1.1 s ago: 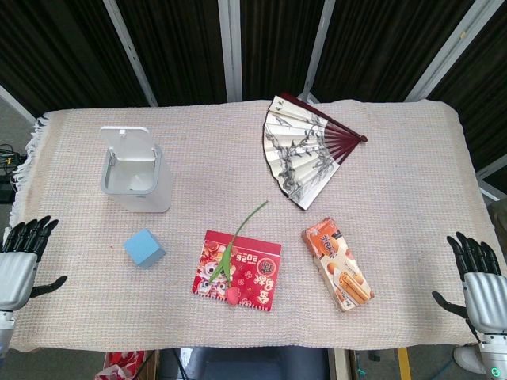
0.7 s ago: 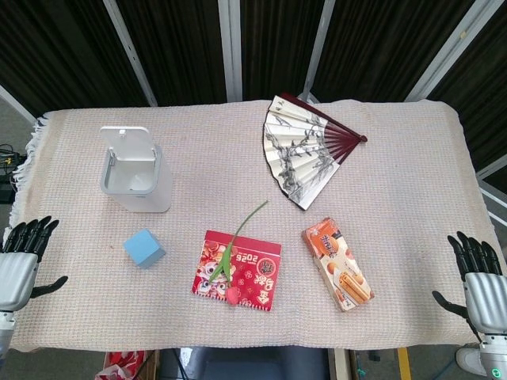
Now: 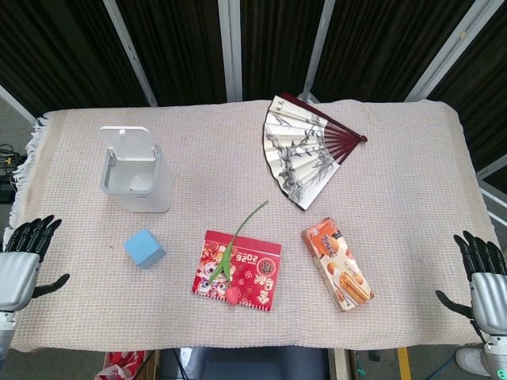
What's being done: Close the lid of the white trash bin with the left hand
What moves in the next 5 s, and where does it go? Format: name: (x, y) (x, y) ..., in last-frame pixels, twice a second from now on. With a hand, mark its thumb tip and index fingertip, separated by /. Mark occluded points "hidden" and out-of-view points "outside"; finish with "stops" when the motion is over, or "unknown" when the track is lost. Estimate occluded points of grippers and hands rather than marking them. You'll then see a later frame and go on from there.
white trash bin lid: (129, 143) (129, 143) (129, 143) (129, 143) (129, 144) (128, 148) (129, 157) (131, 167) stops
left robot hand: (69, 275)/(61, 220) (71, 217)/(72, 176) (98, 162)/(103, 125) (114, 139)/(122, 111) (115, 141)/(125, 125) (109, 145)/(120, 135) (108, 166)/(120, 157) (109, 179)/(121, 170) (114, 186)/(127, 177) (114, 188)/(126, 178) (116, 187)/(125, 159)
right robot hand: (436, 291)/(455, 236) (439, 289)/(460, 234) (440, 288)/(461, 234) (441, 289)/(464, 234) (442, 290)/(465, 234) (443, 291)/(466, 235) stops

